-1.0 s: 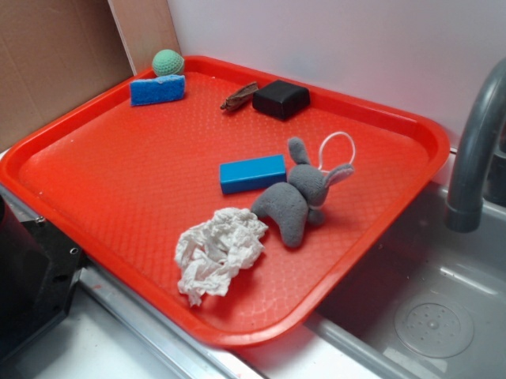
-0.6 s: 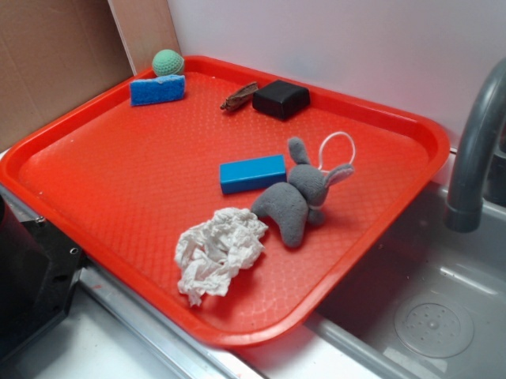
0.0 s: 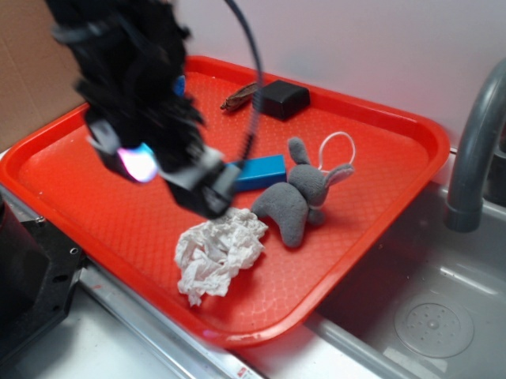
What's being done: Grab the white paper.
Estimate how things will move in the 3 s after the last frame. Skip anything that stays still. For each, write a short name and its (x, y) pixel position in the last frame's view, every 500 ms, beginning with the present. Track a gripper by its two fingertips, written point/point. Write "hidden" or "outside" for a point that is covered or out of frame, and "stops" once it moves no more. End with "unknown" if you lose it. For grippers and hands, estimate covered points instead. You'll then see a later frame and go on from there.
crumpled white paper: (219, 252) (210, 249) (201, 245) (173, 207) (153, 125) (110, 40) (73, 16)
robot's right gripper: (152, 181)/(209, 207) (225, 244)/(286, 274) (199, 253)/(245, 276) (174, 221)/(190, 231) (152, 134)/(163, 144) (107, 44)/(122, 48) (79, 11)/(94, 14)

